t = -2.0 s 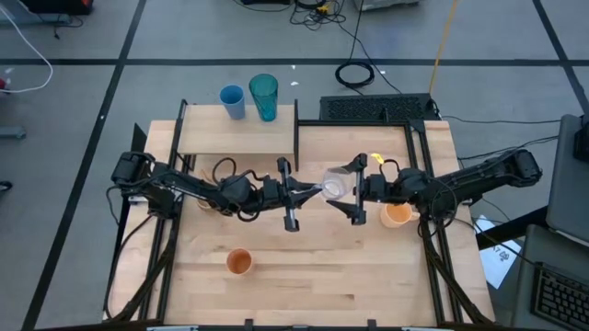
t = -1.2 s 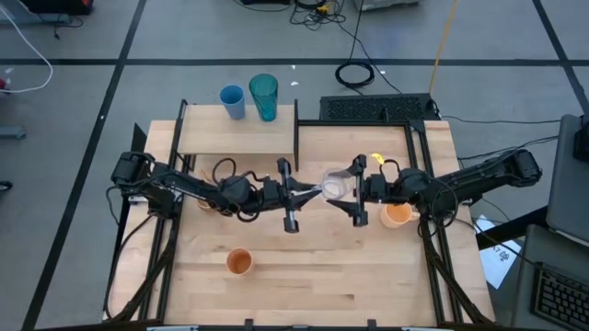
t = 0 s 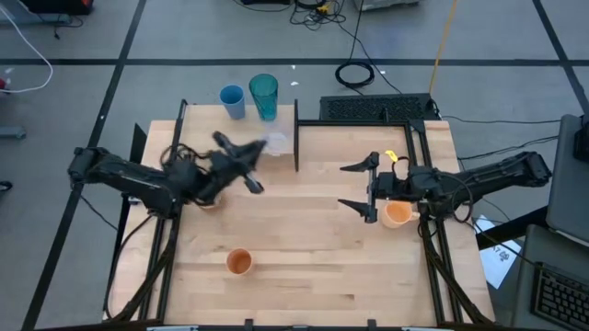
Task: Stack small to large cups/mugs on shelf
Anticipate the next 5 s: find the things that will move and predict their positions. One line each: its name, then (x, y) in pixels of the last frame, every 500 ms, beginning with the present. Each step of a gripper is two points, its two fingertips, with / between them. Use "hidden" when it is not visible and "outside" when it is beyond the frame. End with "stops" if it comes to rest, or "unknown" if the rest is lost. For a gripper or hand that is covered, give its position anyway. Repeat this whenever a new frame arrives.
clear plastic cup: (276, 143) (232, 128) (209, 115) (200, 106) (200, 103) (202, 107) stops
robot's left gripper: (266, 140)/(266, 141) (219, 128)/(220, 128) (202, 114)/(203, 114) (198, 104)/(199, 104) (198, 99)/(199, 99) (202, 100)/(203, 100) (202, 102)/(204, 102) (200, 103)/(204, 103) (199, 104)/(204, 104) (200, 106)/(204, 105) (199, 110)/(204, 110)
robot's right gripper: (338, 198)/(340, 169) (339, 200)/(341, 172) (339, 200)/(341, 172) (342, 194)/(345, 165) (347, 184)/(352, 155) stops

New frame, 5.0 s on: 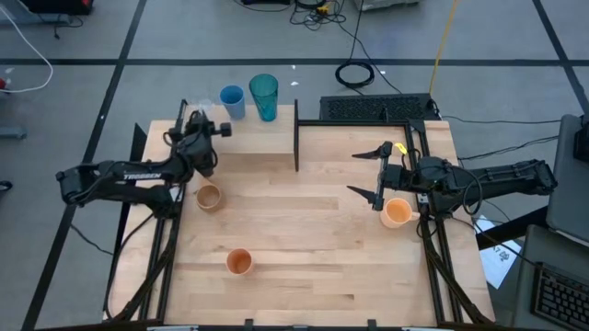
robot's left gripper: (200, 110)/(204, 110) (186, 109)/(192, 108) (173, 95)/(187, 96) (215, 130)/(223, 134) (254, 160)/(259, 167) (235, 110)/(241, 117) (202, 92)/(211, 98) (201, 91)/(209, 98) (193, 88)/(201, 96) (199, 91)/(206, 98) (200, 92)/(207, 100)
robot's right gripper: (347, 184)/(352, 156) (347, 185)/(352, 157) (347, 186)/(351, 158) (348, 188)/(352, 161) (351, 190)/(355, 164) (354, 198)/(356, 171) stops

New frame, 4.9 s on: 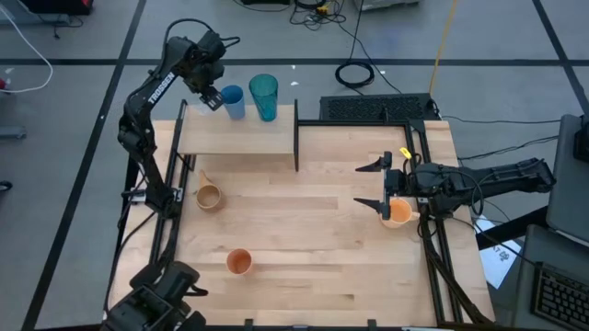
robot's left gripper: (200, 92)/(207, 100) (201, 93)/(208, 101) (200, 97)/(207, 104) (203, 103)/(203, 103) (210, 106)/(210, 106) (205, 105)/(206, 105) (206, 109)/(206, 109) (202, 110)/(206, 112) (201, 108)/(206, 110) (203, 95)/(211, 99) (197, 86)/(205, 91)

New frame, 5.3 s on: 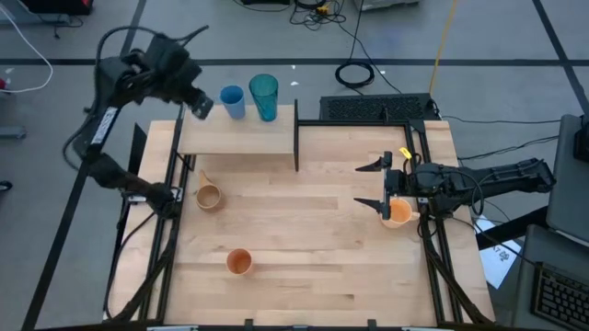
robot's left gripper: (199, 92)/(207, 99) (225, 137)/(229, 149) (244, 186)/(245, 200) (241, 236)/(240, 250) (227, 239)/(226, 245) (239, 261)/(238, 265) (245, 265)/(244, 279) (245, 270)/(246, 283) (240, 266)/(242, 280) (242, 267)/(244, 279) (244, 271)/(244, 272)
robot's right gripper: (354, 197)/(356, 170) (354, 197)/(356, 171) (356, 208)/(357, 183) (356, 226)/(354, 201) (348, 225)/(347, 199) (346, 235)/(345, 209) (347, 237)/(345, 210) (347, 237)/(345, 211) (350, 243)/(347, 217) stops

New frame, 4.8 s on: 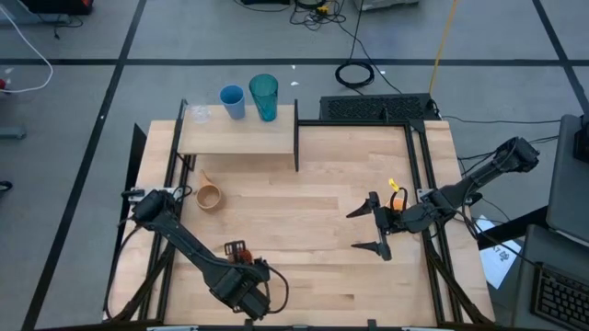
salmon orange tumbler: (242, 261) (252, 257) (257, 239) (262, 218) (266, 212) (269, 214) (269, 212) (270, 203) (275, 180) (275, 178) (284, 169)
robot's left gripper: (244, 270)/(244, 273) (251, 271)/(251, 271) (263, 260)/(263, 260) (254, 228)/(254, 228) (254, 225)/(254, 226) (253, 226)/(253, 226) (254, 224)/(254, 224) (256, 220)/(256, 220) (271, 190)/(271, 190) (271, 185)/(271, 185) (281, 175)/(281, 175)
robot's right gripper: (351, 245)/(347, 218) (351, 245)/(346, 218) (350, 245)/(346, 217) (350, 245)/(346, 217) (350, 245)/(346, 217) (350, 245)/(346, 217) (350, 245)/(346, 217) (350, 245)/(346, 217) (349, 241)/(346, 213) (346, 236)/(345, 208) (340, 236)/(340, 208)

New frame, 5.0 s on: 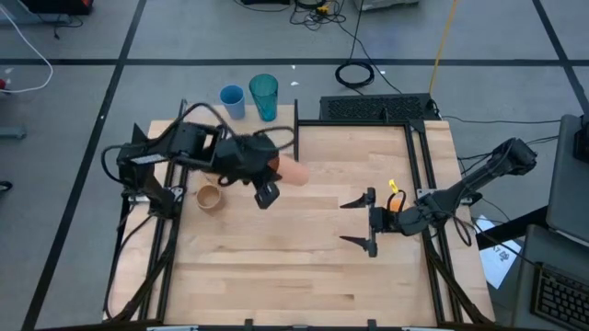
salmon orange tumbler: (284, 169) (270, 123) (269, 123) (261, 123) stops
robot's left gripper: (281, 175)/(281, 175) (263, 132)/(263, 132) (263, 132)/(263, 132) (257, 136)/(257, 137) (255, 134)/(255, 134) (258, 134)/(257, 134) (259, 127)/(259, 132) (265, 127)/(265, 132) (263, 122)/(263, 128) (263, 157)/(264, 163) (288, 209)/(289, 214)
robot's right gripper: (340, 236)/(340, 208) (339, 236)/(340, 209) (339, 236)/(340, 209) (339, 237)/(340, 209) (339, 237)/(340, 209) (339, 237)/(340, 209) (339, 237)/(340, 209) (339, 237)/(340, 209) (340, 237)/(340, 210) (353, 237)/(354, 212) (381, 240)/(381, 214)

